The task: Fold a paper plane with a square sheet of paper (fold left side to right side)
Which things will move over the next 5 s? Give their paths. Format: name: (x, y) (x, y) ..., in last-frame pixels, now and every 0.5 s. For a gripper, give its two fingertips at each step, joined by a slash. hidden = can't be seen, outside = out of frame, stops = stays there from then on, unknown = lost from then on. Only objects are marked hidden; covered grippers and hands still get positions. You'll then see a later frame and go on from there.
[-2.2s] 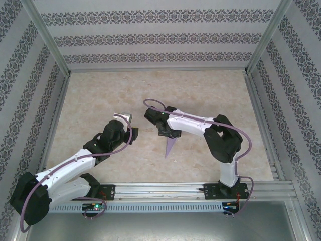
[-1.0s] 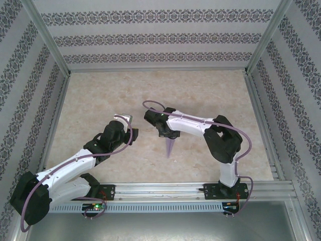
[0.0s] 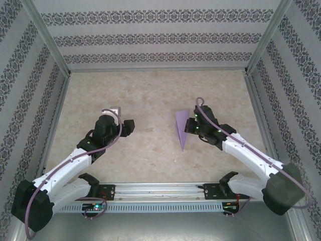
purple paper plane: (183, 127) (179, 126) (169, 133) (161, 138) (161, 138) (161, 138) (161, 138) (161, 138) (161, 138) (161, 138) (164, 134)
robot's left gripper: (119, 120)/(132, 121) (120, 120)/(132, 119) (121, 121)/(132, 120) (123, 124)/(134, 122) (124, 125)/(135, 123) (121, 122)/(132, 121) (116, 120)/(128, 118) stops
robot's right gripper: (188, 124)/(188, 124) (185, 121)/(185, 121) (169, 129)/(169, 129) (165, 134)/(165, 134) (164, 133)/(166, 134) (167, 132)/(172, 134) (163, 139)/(170, 138) (160, 142)/(166, 141) (160, 144)/(164, 143) (161, 145)/(163, 145) (163, 145)/(163, 145)

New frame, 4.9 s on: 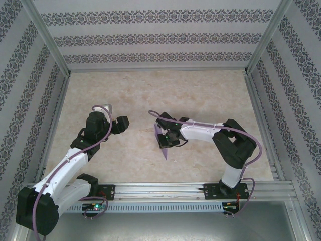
purple paper plane: (161, 139) (172, 117) (177, 111) stops
robot's left gripper: (114, 120)/(126, 118) (113, 120)/(126, 118) (120, 119)/(134, 122) (121, 118)/(134, 122) (121, 119)/(134, 122) (119, 119)/(133, 122) (117, 119)/(132, 121) (114, 118)/(129, 119) (98, 115)/(115, 113) (92, 114)/(110, 111) (91, 116)/(109, 113)
robot's right gripper: (162, 146)/(162, 146) (172, 125)/(172, 125) (180, 114)/(180, 114) (179, 117)/(180, 117) (177, 118)/(181, 118) (176, 117)/(182, 117) (176, 117)/(183, 117) (176, 116)/(186, 116) (193, 113)/(211, 114) (215, 118)/(233, 122) (216, 122)/(234, 125)

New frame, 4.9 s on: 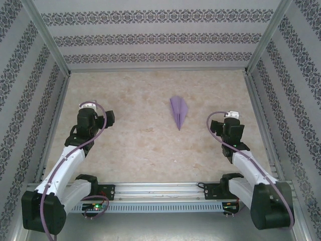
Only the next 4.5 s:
robot's left gripper: (91, 116)/(109, 113) (90, 119)/(108, 116) (88, 123)/(106, 120) (88, 121)/(106, 118) (88, 119)/(106, 116) (90, 117)/(108, 116) (97, 117)/(113, 117) (97, 110)/(114, 110) stops
robot's right gripper: (217, 121)/(235, 125) (212, 113)/(230, 114) (209, 112)/(226, 112) (209, 110)/(226, 111) stops

